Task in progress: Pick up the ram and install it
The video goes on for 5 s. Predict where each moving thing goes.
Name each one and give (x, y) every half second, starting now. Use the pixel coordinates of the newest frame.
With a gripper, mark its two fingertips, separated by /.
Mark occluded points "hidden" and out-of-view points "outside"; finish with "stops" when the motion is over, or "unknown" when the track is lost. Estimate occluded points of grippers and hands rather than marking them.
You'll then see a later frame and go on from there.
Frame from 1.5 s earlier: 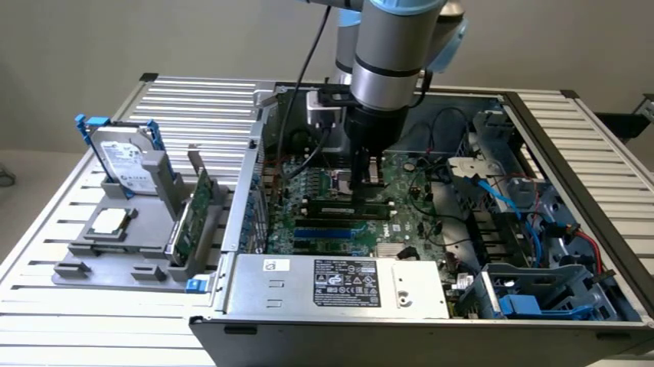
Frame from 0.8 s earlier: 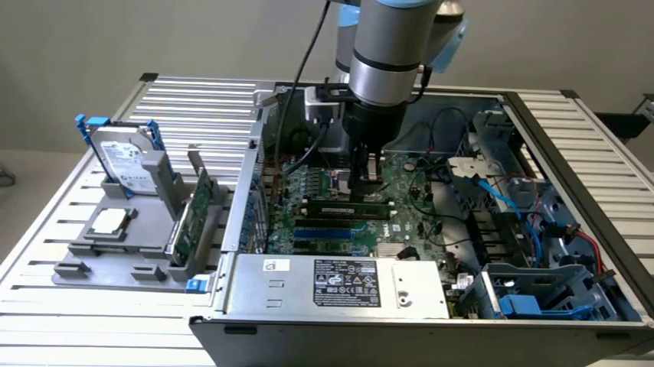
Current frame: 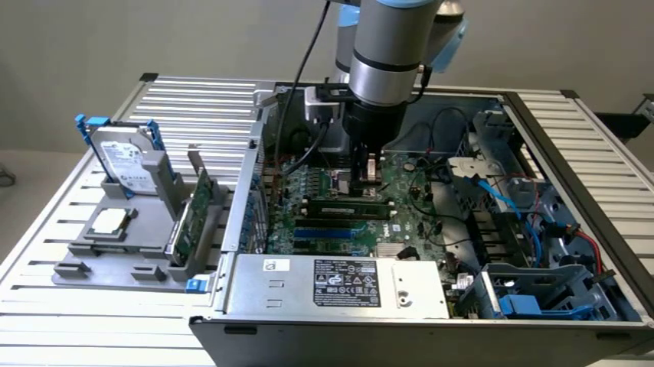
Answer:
gripper: (354, 193)/(355, 193) (354, 193)/(355, 193) (354, 193)/(355, 193) (348, 193)/(348, 193) (338, 193)/(338, 193) (333, 194)/(333, 194) (332, 195)/(332, 195) (332, 197)/(332, 197) stops

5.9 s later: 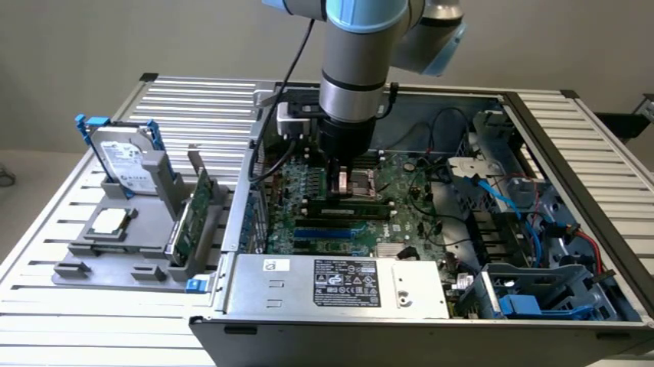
gripper: (332, 202)/(332, 203) (331, 203)/(332, 203) (331, 204)/(331, 204) (333, 202)/(333, 202) (342, 200)/(342, 200) (354, 200)/(354, 200) (364, 200)/(364, 200) stops

